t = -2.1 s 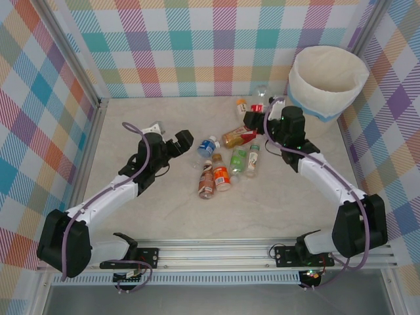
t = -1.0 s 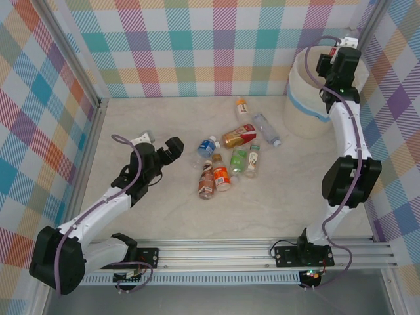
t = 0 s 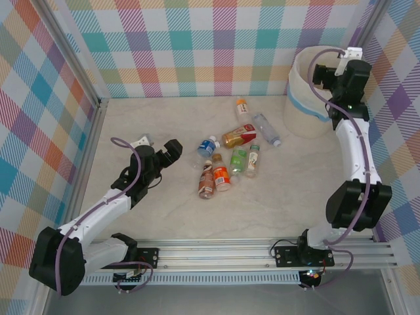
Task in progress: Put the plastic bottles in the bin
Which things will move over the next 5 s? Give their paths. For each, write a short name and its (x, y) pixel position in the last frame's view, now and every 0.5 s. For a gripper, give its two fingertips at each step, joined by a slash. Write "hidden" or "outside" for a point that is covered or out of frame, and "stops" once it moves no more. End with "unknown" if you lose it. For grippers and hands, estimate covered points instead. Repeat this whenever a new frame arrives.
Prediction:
clear unlabelled bottle: (266, 129) (266, 129) (266, 129) (266, 129) (266, 129) (268, 131) (270, 134) (272, 129) (289, 99) (310, 64) (329, 53)
robot's left gripper: (160, 154)/(176, 143) (163, 158)/(179, 147) (165, 159)/(181, 147) (165, 160)/(181, 148) (164, 160)/(180, 147) (164, 160)/(179, 147) (165, 162)/(181, 149) (170, 162)/(186, 149) (171, 161)/(186, 149) (171, 161)/(187, 149) (167, 160)/(183, 148)
robot's right gripper: (323, 66)/(352, 68) (279, 102)/(302, 100) (247, 128)/(266, 122) (257, 127)/(276, 123) (262, 127)/(277, 123) (263, 135)/(273, 132) (266, 140)/(276, 137) (264, 136)/(274, 133) (260, 123)/(269, 120) (289, 69)/(301, 70) (315, 49)/(324, 58)

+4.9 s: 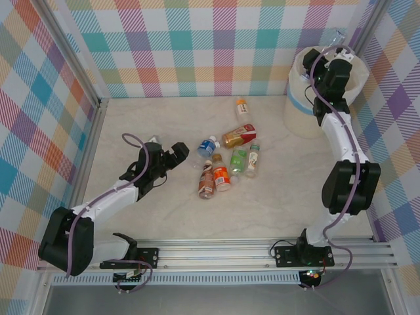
clear unlabelled bottle: (324, 54) (347, 48) hidden hidden hidden hidden hidden hidden hidden hidden hidden
bottle with brown label: (207, 181) (207, 181) (207, 181) (207, 181) (207, 181) (207, 181) (207, 181) (207, 181) (208, 181) (216, 167) (222, 161)
robot's left gripper: (169, 159)/(184, 148) (164, 163)/(180, 151) (165, 166)/(181, 154) (171, 163)/(187, 152) (172, 165)/(188, 153) (173, 165)/(191, 154) (191, 183)/(213, 180) (196, 192)/(214, 194) (199, 193)/(211, 195) (208, 182)/(219, 185) (223, 171)/(232, 175)
robot's right gripper: (314, 51)/(323, 58) (336, 40)/(345, 52) (331, 54)/(347, 70) (324, 60)/(342, 76) (311, 75)/(328, 88) (290, 109)/(305, 119) (282, 115)/(295, 125) (283, 114)/(295, 124) (281, 115)/(293, 125) (252, 126)/(265, 130) (234, 138)/(245, 142)

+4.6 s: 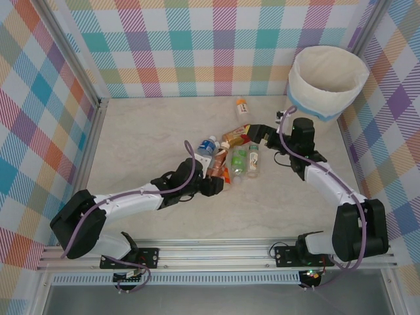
bottle with brown label: (217, 163) (224, 160) (230, 157) (237, 147) (246, 128) (263, 97) (293, 68) (327, 58) hidden hidden hidden
bottle with orange label and gold cap: (222, 173) (220, 174) (217, 174) (215, 175) stops
robot's left gripper: (211, 179)/(222, 182) (224, 171)/(233, 175) (228, 168)/(238, 172) (221, 165)/(239, 170) (201, 157)/(220, 160) (163, 165)/(183, 157) (158, 173)/(177, 162) (160, 174)/(179, 164) (162, 176)/(181, 166) (168, 175)/(187, 166) (173, 173)/(193, 164)
robot's right gripper: (247, 128)/(260, 132) (234, 138)/(243, 143) (231, 136)/(236, 139) (237, 131)/(241, 132) (249, 110)/(254, 112) (269, 74)/(275, 77) (307, 47)/(312, 51) (356, 49)/(358, 56) (349, 54)/(353, 62) (348, 51)/(360, 66) (330, 55)/(351, 70)

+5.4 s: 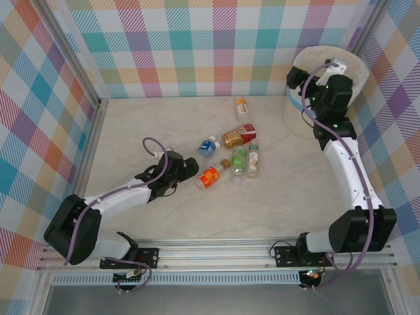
bottle with white and green label: (253, 159) (253, 159) (254, 158) (256, 154) (259, 149) (262, 138) (272, 101) (302, 65) (326, 52) (333, 53) hidden
robot's left gripper: (173, 174)/(192, 164) (172, 174)/(192, 165) (172, 175)/(191, 165) (172, 176)/(191, 166) (172, 176)/(191, 166) (172, 175)/(191, 165) (172, 173)/(190, 162) (168, 175)/(186, 164) stops
robot's right gripper: (295, 68)/(319, 76) (251, 130)/(272, 133) (248, 159)/(266, 160) (250, 163)/(267, 164) (251, 166)/(263, 167) (256, 145)/(268, 146) (261, 112)/(274, 112) (290, 69)/(302, 72) (310, 55)/(321, 62) (309, 46)/(329, 59) (268, 60)/(292, 62)

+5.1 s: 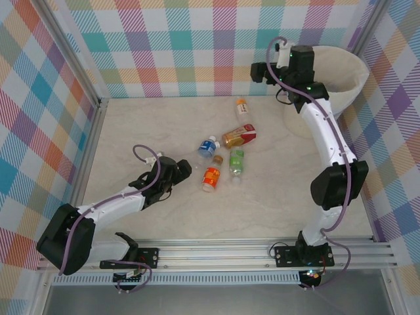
pale bottle with orange top: (243, 111) (243, 111) (243, 111) (245, 108) (247, 105) (256, 95) (280, 71) (332, 53) (352, 53) hidden hidden
robot's left gripper: (166, 177)/(185, 166) (174, 168)/(192, 160) (173, 168)/(191, 159) (171, 169)/(189, 160) (170, 170)/(188, 161) (170, 171)/(188, 162) (174, 171)/(192, 162) (174, 171)/(192, 161) (174, 169)/(191, 160) (174, 171)/(192, 161) (179, 168)/(197, 159)
robot's right gripper: (257, 66)/(280, 65) (234, 101)/(254, 98) (234, 111)/(253, 108) (237, 120)/(252, 117) (240, 119)/(251, 118) (247, 103)/(259, 101) (263, 82)/(278, 79) (326, 63)/(342, 64) (337, 61)/(355, 64) (338, 64)/(363, 70) (323, 76)/(350, 84)

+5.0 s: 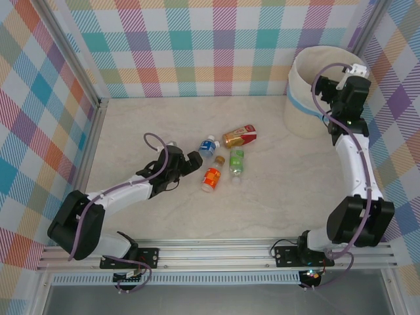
bottle with orange label and gold cap: (213, 174) (213, 174) (213, 174) (217, 175) (219, 173) (227, 161) (230, 158) (233, 156) (258, 120) (284, 85) (303, 66)
robot's left gripper: (179, 168)/(197, 158) (189, 176)/(209, 170) (195, 178)/(216, 178) (206, 187)/(221, 192) (208, 188)/(220, 192) (221, 174)/(232, 178) (226, 171)/(236, 174) (223, 169)/(237, 174) (206, 162)/(225, 166) (186, 163)/(206, 162) (183, 163)/(203, 160)
robot's right gripper: (323, 77)/(349, 85) (282, 121)/(298, 127) (270, 131)/(285, 136) (271, 131)/(286, 135) (267, 135)/(282, 139) (243, 139)/(254, 145) (228, 132)/(236, 138) (230, 134)/(234, 137) (247, 116)/(252, 119) (296, 64)/(301, 69) (329, 46)/(332, 52)

